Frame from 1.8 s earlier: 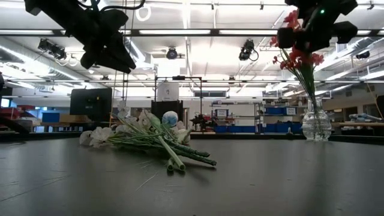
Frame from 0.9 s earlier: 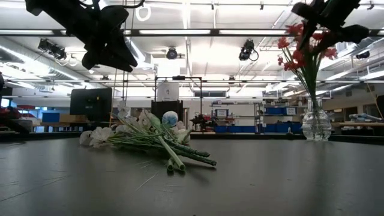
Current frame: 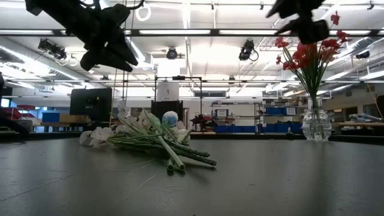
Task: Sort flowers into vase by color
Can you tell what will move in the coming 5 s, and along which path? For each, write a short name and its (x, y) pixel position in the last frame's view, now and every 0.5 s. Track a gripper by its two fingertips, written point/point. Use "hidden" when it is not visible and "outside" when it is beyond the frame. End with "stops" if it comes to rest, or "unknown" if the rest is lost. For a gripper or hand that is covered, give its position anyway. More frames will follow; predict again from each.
single white rose: (179, 145) (179, 145) (179, 145) (179, 145) (179, 145) (185, 134) (192, 124) (211, 85) hidden (329, 3) hidden
left gripper: (132, 70)/(138, 64) (131, 67)/(136, 60) (129, 65)/(134, 57) (128, 64)/(133, 56) (127, 62)/(131, 55) (127, 63)/(131, 55) (127, 63)/(131, 56) (127, 63)/(132, 55) (141, 37)/(144, 26) (163, 14)/(164, 11) (186, 11)/(186, 10)
right gripper: (266, 17)/(274, 34) (222, 34)/(232, 53) (178, 94)/(188, 109) (178, 115)/(188, 127) (178, 136)/(188, 145) (184, 123)/(191, 129) (190, 111)/(194, 114) (209, 68)/(211, 70) outside outside outside

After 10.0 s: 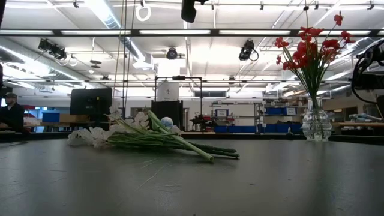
single blue rose: (172, 133) (172, 133) (172, 133) (172, 133) (172, 133) (172, 133) (172, 133) (174, 136) (178, 139) (173, 120) (187, 57)
white flower bunch: (158, 134) (158, 134) (158, 134) (158, 134) (158, 134) (158, 134) (158, 134) (158, 134) (162, 134) (175, 131) (197, 105)
left gripper: outside outside outside (238, 3)/(238, 1) (220, 34)/(231, 24) (181, 77)/(194, 73) (159, 109)/(173, 108) (160, 125)/(170, 124) (166, 131)/(172, 130) (171, 114)/(176, 113) (184, 58)/(187, 57)

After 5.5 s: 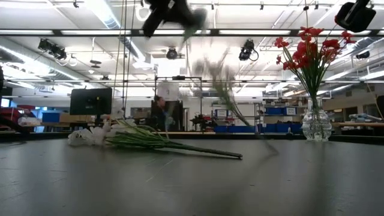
single blue rose: (191, 24) (167, 33) (184, 3) hidden hidden (254, 3) (248, 5) (242, 7) (256, 8) (327, 9) hidden
white flower bunch: (223, 90) (191, 108) (205, 137) stops
left gripper: (196, 27)/(198, 25) (178, 36)/(181, 34) outside outside outside outside outside outside outside outside (187, 23)/(194, 14)

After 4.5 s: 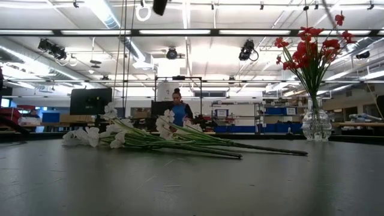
white flower bunch: (205, 137) (205, 137) (205, 137) (205, 137) (205, 137) (205, 137) (205, 137) (205, 137) (205, 137) (203, 129) (200, 116)
left gripper: outside (187, 23)/(194, 14) (189, 27)/(196, 18) (191, 31)/(199, 22) (192, 38)/(200, 29) (189, 54)/(197, 47) (182, 62)/(190, 56) (173, 34)/(178, 25) (150, 36)/(154, 29) (137, 46)/(140, 40) (134, 47)/(138, 42)
right gripper: outside outside outside outside outside outside outside (235, 0)/(236, 5) (218, 51)/(223, 60) (204, 89)/(210, 97) (199, 94)/(204, 100)

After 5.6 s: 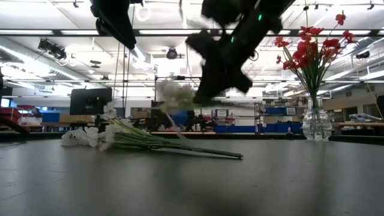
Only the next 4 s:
white flower bunch: (197, 101) (213, 23) hidden hidden hidden hidden hidden hidden hidden
left gripper: (131, 49)/(135, 44) (143, 42)/(146, 35) (147, 38)/(151, 31) (152, 32)/(158, 25) (169, 36)/(175, 28) (184, 64)/(192, 56) (181, 70)/(190, 63) stops
right gripper: (194, 101)/(197, 103) (205, 23)/(208, 25) outside outside outside outside outside outside outside

